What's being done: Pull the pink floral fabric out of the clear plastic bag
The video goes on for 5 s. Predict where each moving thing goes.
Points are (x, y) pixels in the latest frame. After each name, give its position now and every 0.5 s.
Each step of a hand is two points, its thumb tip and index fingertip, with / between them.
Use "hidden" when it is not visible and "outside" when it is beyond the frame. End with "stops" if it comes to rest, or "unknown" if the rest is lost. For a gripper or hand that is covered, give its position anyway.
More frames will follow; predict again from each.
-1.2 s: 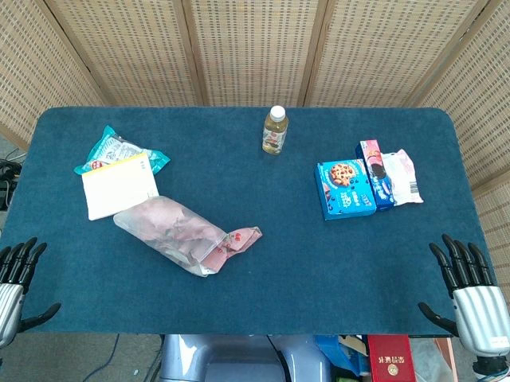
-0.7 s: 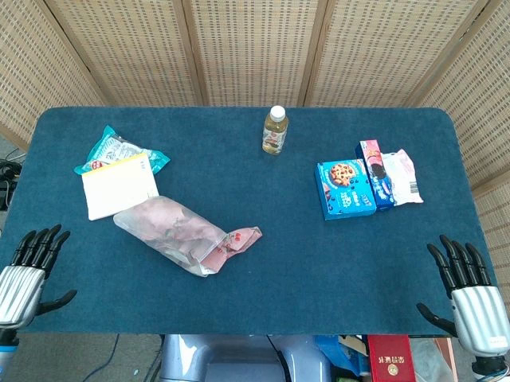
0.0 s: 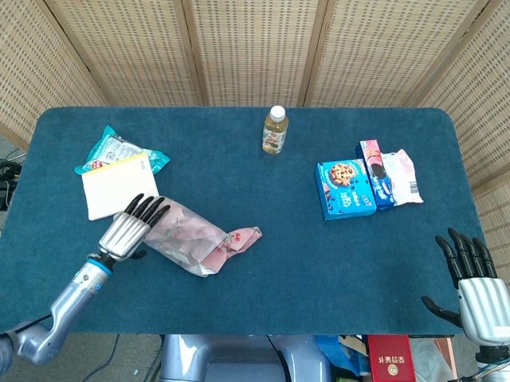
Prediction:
clear plastic bag: (171, 234) (173, 235) (190, 237) (210, 232) (253, 240) (276, 234) (279, 235) (280, 235) (279, 236) (273, 238) (265, 244)
pink floral fabric: (190, 234) (192, 236) (206, 236) (229, 228) (269, 236) (290, 231) (292, 232) (290, 233) (288, 234) (283, 235) (273, 243)
left robot hand: (145, 252)/(169, 207) (155, 250)/(180, 204) (162, 244)/(170, 216) (180, 243)/(188, 207) (218, 245)/(231, 208) (242, 240)/(253, 204) (249, 242)/(260, 205) (252, 246)/(261, 207) (251, 247)/(260, 207) (247, 247)/(257, 207) (237, 251)/(249, 213)
right robot hand: (423, 298)/(437, 237) (425, 297)/(439, 236) (416, 299)/(426, 238) (392, 290)/(398, 228) (354, 274)/(347, 225) (322, 268)/(313, 222) (305, 272)/(302, 224) (300, 264)/(304, 219) (296, 258)/(302, 222) (292, 251)/(295, 232) (288, 262)/(285, 254)

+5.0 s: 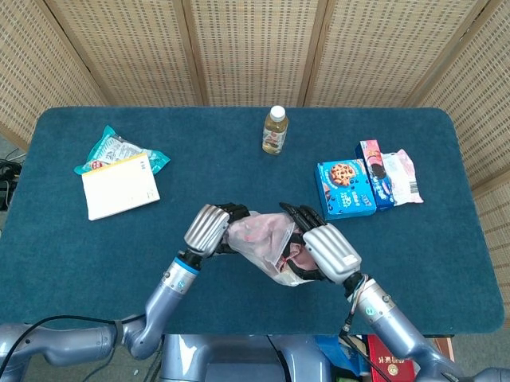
clear plastic bag: (265, 244) (251, 249) (245, 254) (242, 252) (242, 252) (245, 253) (247, 254) (238, 247) (190, 218) (99, 185) (85, 198)
pink floral fabric: (273, 243) (260, 248) (255, 254) (253, 253) (253, 253) (255, 254) (258, 254) (255, 248) (260, 226) (290, 212) (293, 214)
left robot hand: (237, 251)/(249, 213) (219, 257)/(229, 216) (210, 255)/(217, 209) (196, 249)/(206, 205) (191, 251)/(205, 216) (196, 243)/(205, 224) (197, 238)/(202, 228) (187, 230)/(190, 222) (137, 202)/(138, 193) (43, 172)/(45, 162) (46, 182)/(46, 165)
right robot hand: (288, 262)/(285, 254) (292, 271)/(287, 264) (295, 274)/(291, 268) (298, 273)/(293, 267) (298, 273)/(293, 267) (299, 273)/(294, 267) (299, 273)/(294, 267) (303, 267)/(299, 260) (328, 244)/(325, 236) (359, 216)/(359, 208) (366, 220)/(363, 213)

